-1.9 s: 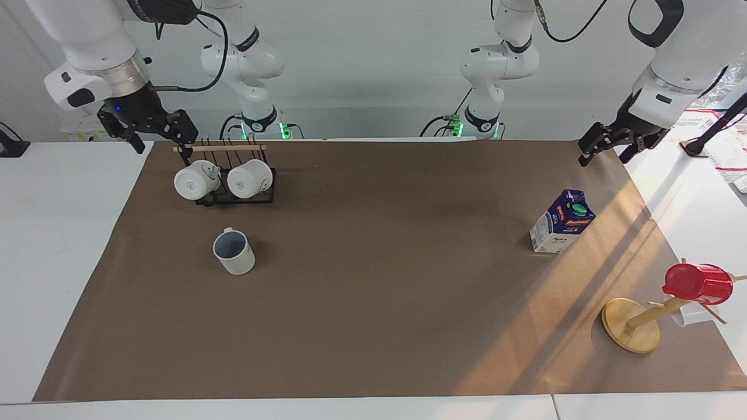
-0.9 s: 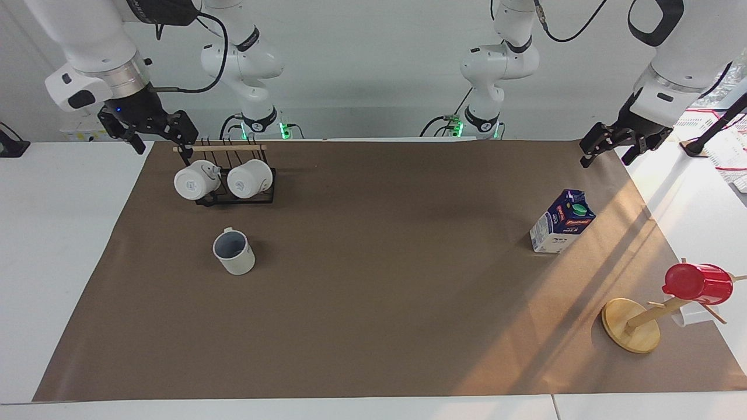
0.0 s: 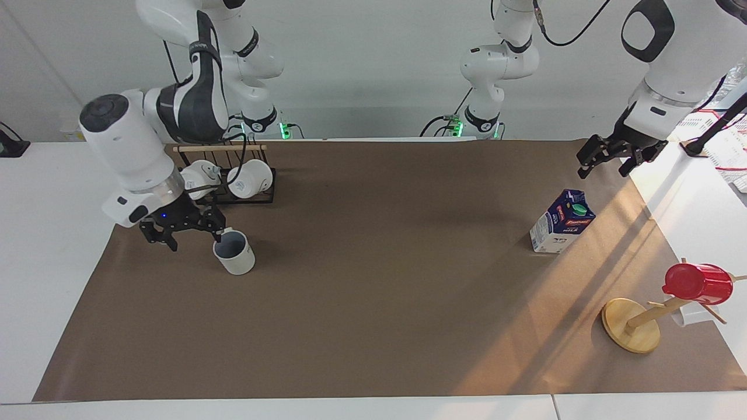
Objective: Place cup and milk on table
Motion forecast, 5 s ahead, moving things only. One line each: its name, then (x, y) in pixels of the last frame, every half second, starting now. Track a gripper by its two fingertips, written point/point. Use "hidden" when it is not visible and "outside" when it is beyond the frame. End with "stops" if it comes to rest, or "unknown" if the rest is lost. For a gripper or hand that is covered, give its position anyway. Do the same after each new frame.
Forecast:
white cup with dark interior: (233, 252) (233, 252) (233, 252) (242, 248) (302, 240) (345, 239) (364, 242) stops
blue and white milk carton: (561, 223) (561, 223) (561, 223) (561, 223) (561, 223) (566, 224) (573, 223) (549, 222) (480, 221) (428, 224) (408, 230)
robot's left gripper: (584, 177)/(622, 175) (573, 205)/(608, 202) (564, 214)/(597, 211) (562, 214)/(594, 211) (562, 214)/(593, 211) (569, 215)/(583, 214) (586, 207)/(602, 206) (560, 206)/(576, 206) (477, 204)/(493, 202) (420, 209)/(436, 207) (402, 218)/(417, 215)
robot's right gripper: (176, 247)/(217, 239) (199, 259)/(233, 246) (207, 260)/(231, 250) (224, 254)/(226, 254) (290, 241)/(292, 241) (348, 237)/(350, 237) (349, 245)/(350, 245) (342, 246)/(355, 245) (265, 228)/(304, 230) (180, 190)/(224, 193) (150, 147)/(193, 151)

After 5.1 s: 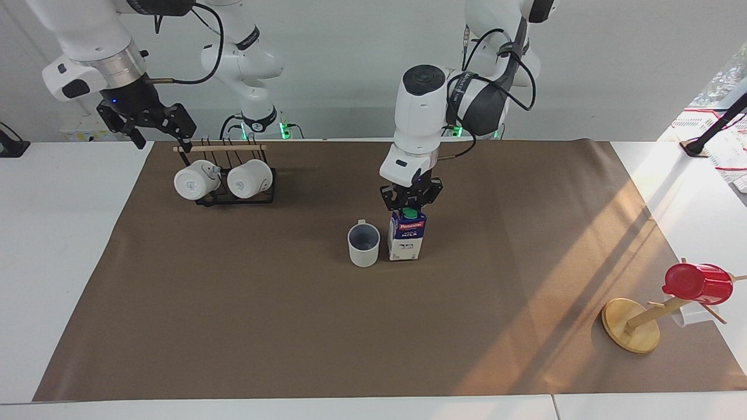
robot's left gripper: (401, 219)/(416, 216) (394, 221)/(409, 219) (394, 223)/(408, 220) (397, 225)/(411, 222) (397, 225)/(412, 222) (388, 223)/(423, 216) (449, 219)/(485, 210) (534, 201)/(572, 194) (588, 183)/(627, 178) (596, 165)/(634, 162) (590, 163)/(628, 160)

